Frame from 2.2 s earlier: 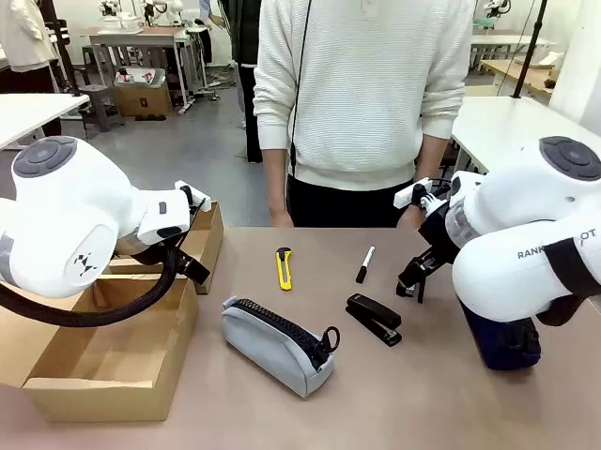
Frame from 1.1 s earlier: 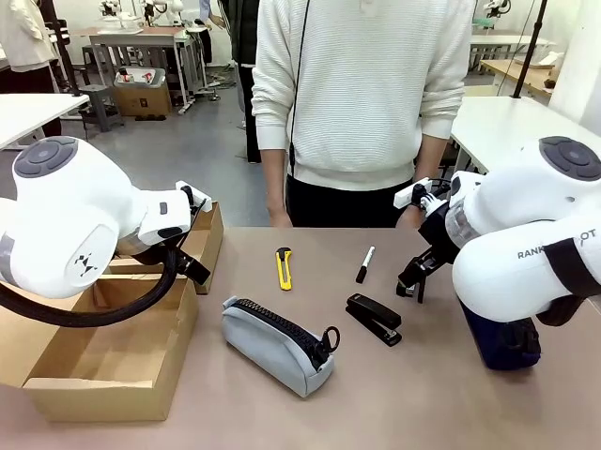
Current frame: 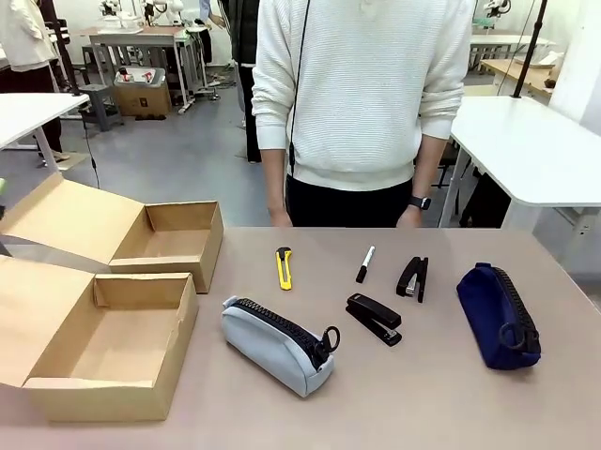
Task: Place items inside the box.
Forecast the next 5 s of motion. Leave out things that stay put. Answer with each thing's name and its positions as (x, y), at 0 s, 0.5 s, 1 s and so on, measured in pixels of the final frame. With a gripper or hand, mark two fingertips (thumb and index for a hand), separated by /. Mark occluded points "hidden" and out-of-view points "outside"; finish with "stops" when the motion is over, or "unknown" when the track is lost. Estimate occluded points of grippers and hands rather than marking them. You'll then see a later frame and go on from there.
navy blue pencil case: (499, 317) (499, 317) (499, 317) (499, 317) (500, 320) (404, 293) (309, 266) (213, 239) (156, 232) (158, 243) (158, 242)
hand on the left: (292, 232)/(285, 243) (292, 232)/(285, 243) (292, 232)/(285, 243) (291, 232)/(284, 243) (286, 230)/(279, 241) (251, 225)/(240, 231) (215, 220)/(200, 220) (179, 216)/(161, 210) (161, 226)/(140, 217) (171, 243)/(148, 235) (206, 238)/(190, 238)
hand on the right: (396, 231)/(403, 242) (396, 231)/(403, 242) (389, 226)/(396, 237) (452, 223)/(457, 243) (495, 307)/(521, 323) (471, 286)/(491, 301) (446, 265)/(461, 279) (422, 244)/(431, 256) (403, 232)/(409, 243) (393, 231)/(399, 243) (385, 230)/(391, 241)
robot's left gripper: (4, 198)/(7, 215) outside outside outside stops
robot's right gripper: outside outside outside outside outside outside outside outside outside (471, 374)/(446, 373) (454, 358)/(426, 366)

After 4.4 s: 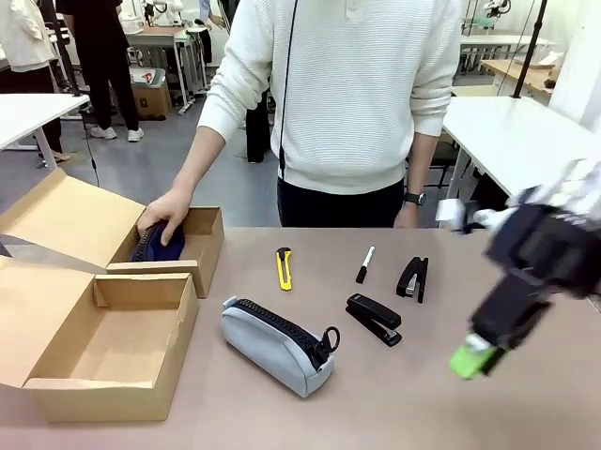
small black stapler: (413, 278) (413, 278) (413, 278) (413, 278) (413, 278) (413, 278) (413, 278) (382, 253) (344, 221) (305, 189) (262, 204)
hand on the left: (163, 244)/(140, 234) (199, 239)/(182, 237) (235, 234)/(224, 240) (262, 230)/(254, 242) (273, 230)/(265, 242) (279, 231)/(271, 243) (283, 231)/(275, 242) (289, 218)/(283, 232) (296, 201)/(292, 220) (303, 185)/(302, 208) (267, 198)/(260, 217)
hand on the right: (394, 232)/(401, 243) (386, 230)/(393, 241) (379, 229)/(385, 240) (375, 229)/(382, 240) (378, 230)/(384, 241) (378, 231)/(385, 242) outside outside outside (345, 178)/(338, 198) (358, 196)/(356, 213)
robot's right gripper: (497, 371)/(474, 365) (470, 370)/(445, 373) (434, 334)/(403, 345) (434, 334)/(403, 345) (425, 314)/(392, 326) (430, 297)/(392, 310) (401, 303)/(366, 316) (385, 323)/(365, 332) (382, 322)/(363, 331) (378, 325)/(367, 331) (382, 330)/(369, 334)

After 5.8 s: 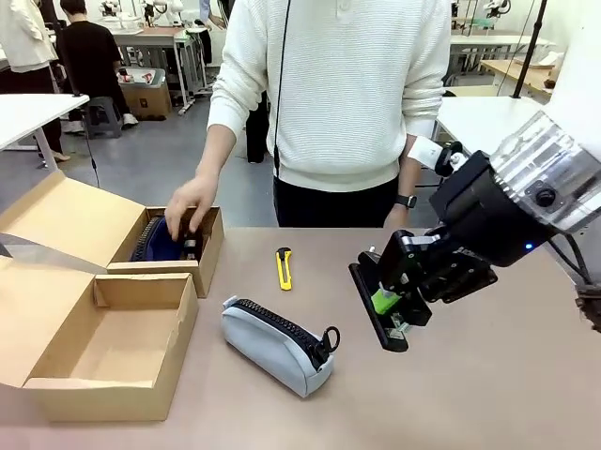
large black stapler: (382, 303) (305, 296) (82, 307) (103, 314) (106, 324) (97, 335) (127, 344) (141, 349) (143, 352) stops
yellow utility knife: (284, 268) (284, 268) hidden hidden hidden (284, 268) (284, 268) hidden hidden hidden (182, 250)
hand on the left: (193, 231)/(175, 239) (298, 207)/(288, 217) outside outside outside (288, 229)/(280, 240) (294, 239)/(284, 250) (294, 252)/(282, 258) (246, 245)/(233, 252) (188, 234)/(174, 242) (229, 204)/(221, 212)
robot's right gripper: (394, 312)/(375, 308) (315, 305)/(294, 299) (99, 307)/(73, 295) (96, 306)/(70, 294) (128, 307)/(106, 302) (98, 336)/(77, 333) (137, 340)/(118, 337) (157, 346)/(123, 341) (158, 338)/(115, 331) (156, 328)/(99, 317) (210, 365)/(131, 352)

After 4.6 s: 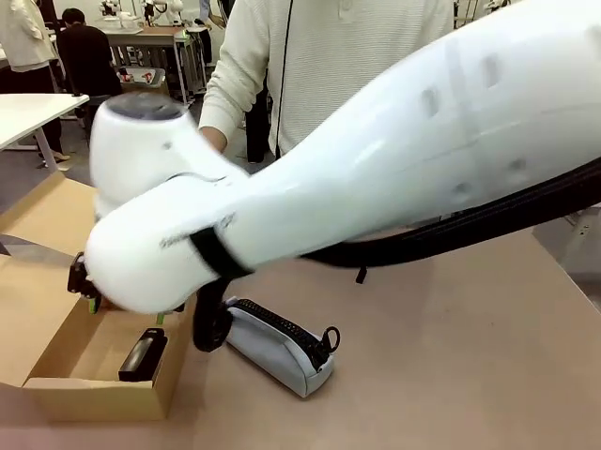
white marker with black cap: (365, 264) hidden hidden hidden hidden (365, 264) (365, 264) (364, 264) (311, 193) hidden hidden
hand on the left: (189, 231)/(176, 238) (240, 197)/(233, 206) (289, 203)/(284, 214) (275, 229)/(267, 240) (275, 230)/(267, 241) (274, 230)/(267, 242) (281, 229)/(274, 240) (293, 226)/(285, 236) (313, 191)/(322, 214) (305, 200)/(311, 214) (294, 210)/(296, 223)
hand on the right: outside outside outside outside outside (377, 230)/(384, 241) (372, 240)/(380, 249) (363, 257)/(372, 263) (315, 188)/(314, 200) (327, 195)/(329, 207) (343, 206)/(347, 218)
robot's right gripper: (157, 322)/(98, 310) (238, 389)/(155, 374) (282, 416)/(196, 397) (370, 347)/(314, 301) (499, 164)/(501, 80) outside outside outside outside outside/(592, 232) outside/(592, 232)

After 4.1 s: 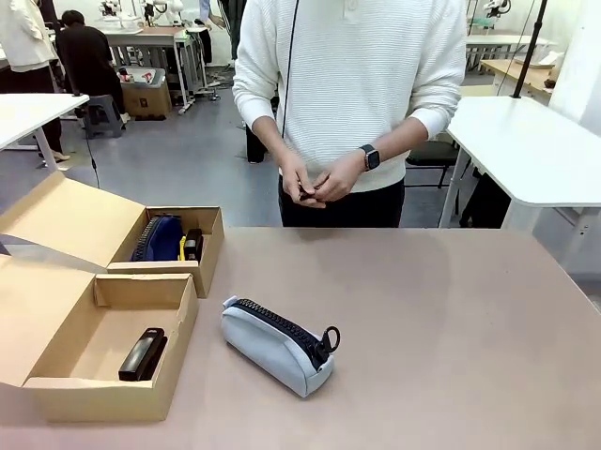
cardboard box with hinged lid: (123, 238) (123, 238) (123, 238) (123, 238) (123, 238) (123, 238) (123, 238) (123, 238) (123, 237) (139, 235) (170, 242)
hand on the left: (314, 192)/(324, 206) (303, 202)/(308, 215) (292, 211)/(292, 224) (281, 221)/(277, 234) (271, 229)/(263, 241) (264, 229)/(256, 241) (262, 229)/(254, 241) (247, 220)/(239, 232) (155, 181)/(150, 196) (140, 165)/(132, 187) (194, 177)/(172, 197)
hand on the right: (315, 186)/(315, 198) (331, 197)/(332, 209) (347, 209)/(350, 221) (363, 220)/(368, 232) (376, 230)/(382, 241) outside outside outside outside outside (221, 199)/(212, 229)
robot's right gripper: outside outside/(592, 232) outside/(592, 232) (553, 317)/(526, 251) (497, 285)/(462, 240) (324, 292)/(277, 282) (319, 304)/(273, 301) (297, 318)/(256, 329) (288, 340)/(246, 357) (271, 350)/(262, 354) (272, 349)/(268, 350)

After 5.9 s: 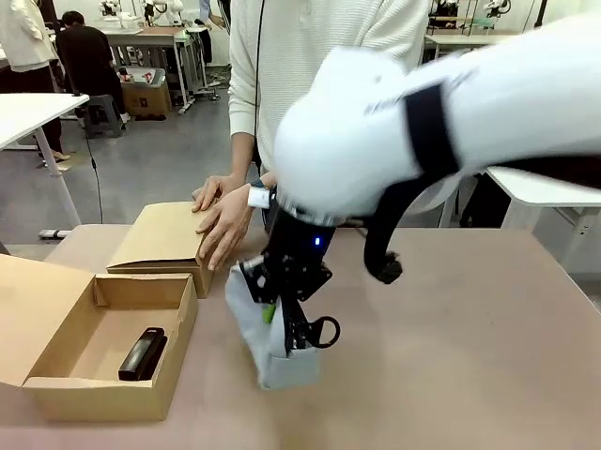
light gray pencil case: (274, 326) (271, 314) (169, 258) (93, 317) (93, 315) (93, 313) (90, 330) (98, 345) (101, 344) stops
hand on the left: (214, 196)/(193, 210) (217, 208)/(195, 215) outside outside outside outside outside outside outside outside outside
hand on the right: (197, 231)/(200, 257) (201, 237)/(202, 261) (211, 244)/(212, 270) outside outside outside outside outside outside outside outside
robot's right gripper: (270, 320)/(266, 320) (268, 303)/(263, 302) (178, 237)/(173, 234) (107, 297)/(102, 295) (112, 294)/(107, 292) (108, 292)/(103, 290) (104, 311)/(100, 309) (111, 332)/(107, 330) (131, 337)/(93, 324) (136, 328)/(85, 308) (137, 305)/(81, 281)

